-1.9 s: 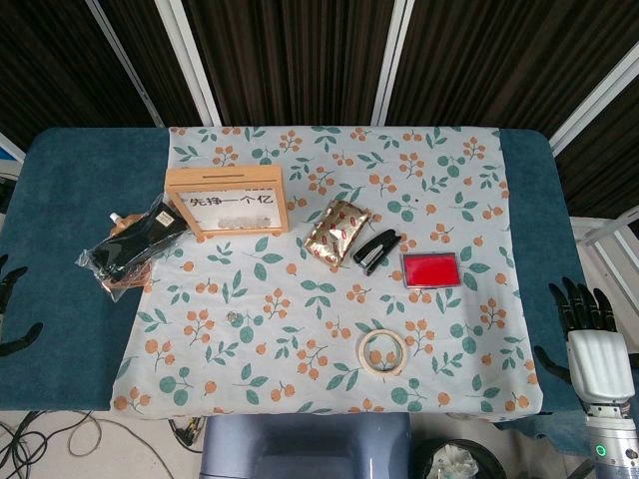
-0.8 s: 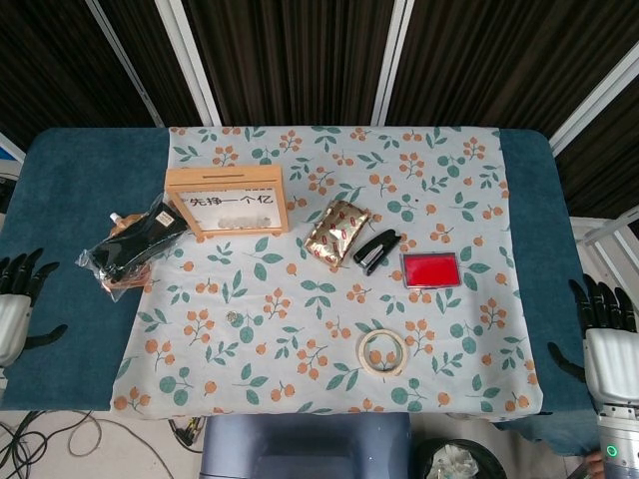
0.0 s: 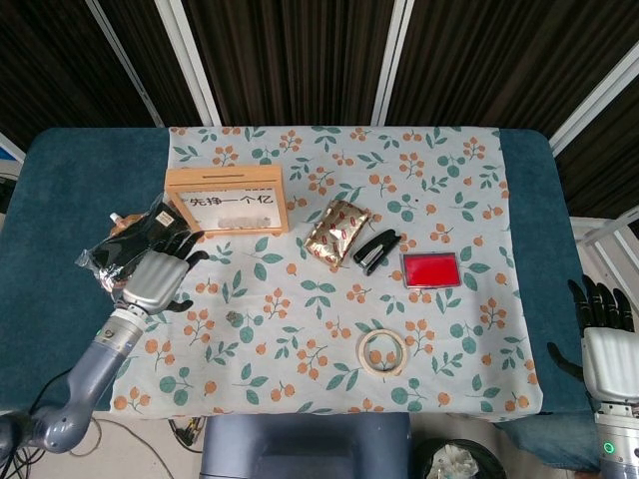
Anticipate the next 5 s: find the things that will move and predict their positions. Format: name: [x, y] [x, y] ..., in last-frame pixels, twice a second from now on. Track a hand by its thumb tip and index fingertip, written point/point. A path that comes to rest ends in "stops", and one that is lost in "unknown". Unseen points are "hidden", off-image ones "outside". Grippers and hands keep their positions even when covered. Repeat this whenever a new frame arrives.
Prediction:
left robot hand: [192, 302]/[208, 256] [213, 314]/[229, 274] [220, 317]/[235, 279] [225, 318]/[239, 281] [229, 319]/[244, 282] [229, 320]/[245, 285] [230, 320]/[244, 289] [232, 318]/[242, 294] [232, 318]/[238, 304] [231, 318]/[234, 311] [229, 316]/[229, 312]
right robot hand: [549, 343]/[569, 280] [551, 342]/[572, 279] [551, 342]/[573, 279] [553, 342]/[575, 279] [555, 341]/[577, 278] [556, 341]/[578, 278] [557, 341]/[579, 278] [557, 342]/[580, 279] [560, 344]/[584, 280] stops

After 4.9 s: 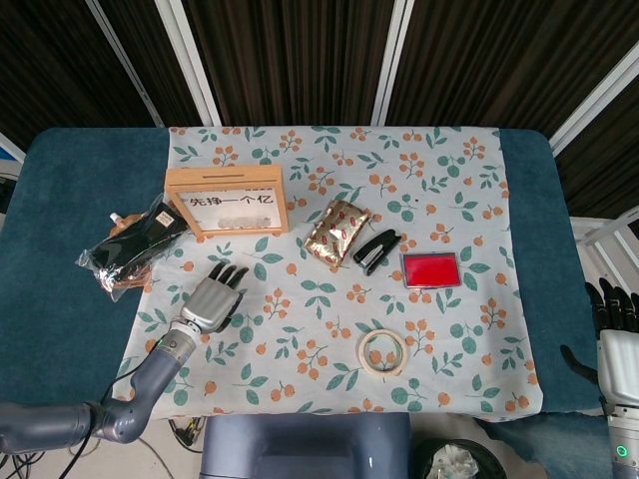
small silver coin: [229, 314] [227, 310] [221, 284] [216, 255] [212, 210] [212, 184] [214, 173] [217, 170] [221, 171] [225, 172] [226, 174]
left robot hand: [230, 317]/[230, 313] [228, 312]/[228, 308] [222, 286]/[222, 281] [218, 258]/[217, 252] [213, 212]/[212, 206] [213, 186]/[212, 181] [215, 175]/[213, 169] [218, 172]/[216, 166] [222, 174]/[220, 168] [225, 175]/[224, 169] [226, 176]/[225, 170]
right robot hand: [562, 346]/[586, 282] [562, 346]/[586, 282] [561, 347]/[584, 284] [561, 347]/[584, 284] [566, 345]/[588, 283] [579, 341]/[602, 280] [591, 339]/[616, 278] [597, 338]/[622, 278] [599, 337]/[625, 277] [601, 337]/[629, 277] [602, 336]/[631, 276]

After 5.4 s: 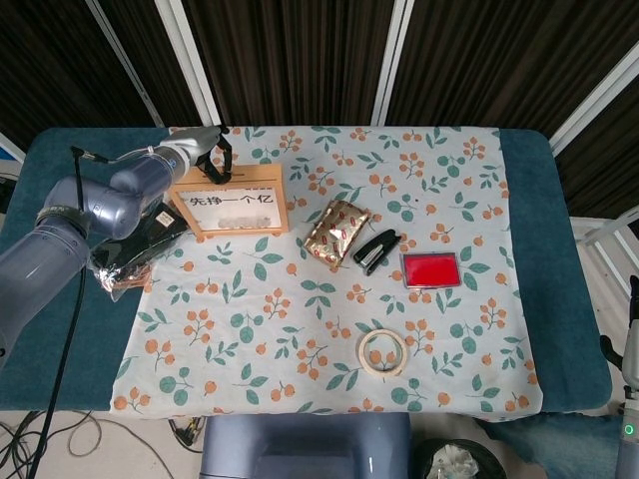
left robot hand: [229, 176]/[227, 170] [228, 174]/[227, 168] [227, 174]/[225, 168] [228, 173]/[226, 167] [230, 171]/[228, 165] [230, 169]/[230, 164] [229, 169]/[232, 164] [232, 170]/[235, 165] [235, 168]/[240, 160] [225, 164]/[235, 144] [164, 199]/[176, 163]
right robot hand: [603, 336]/[632, 276] [603, 336]/[633, 276] [603, 336]/[634, 276] [605, 335]/[636, 276] [607, 335]/[637, 275] [608, 334]/[637, 275] [610, 334]/[637, 275] [611, 334]/[637, 275] [612, 334]/[637, 275] [608, 334]/[637, 274] [591, 334]/[618, 273]

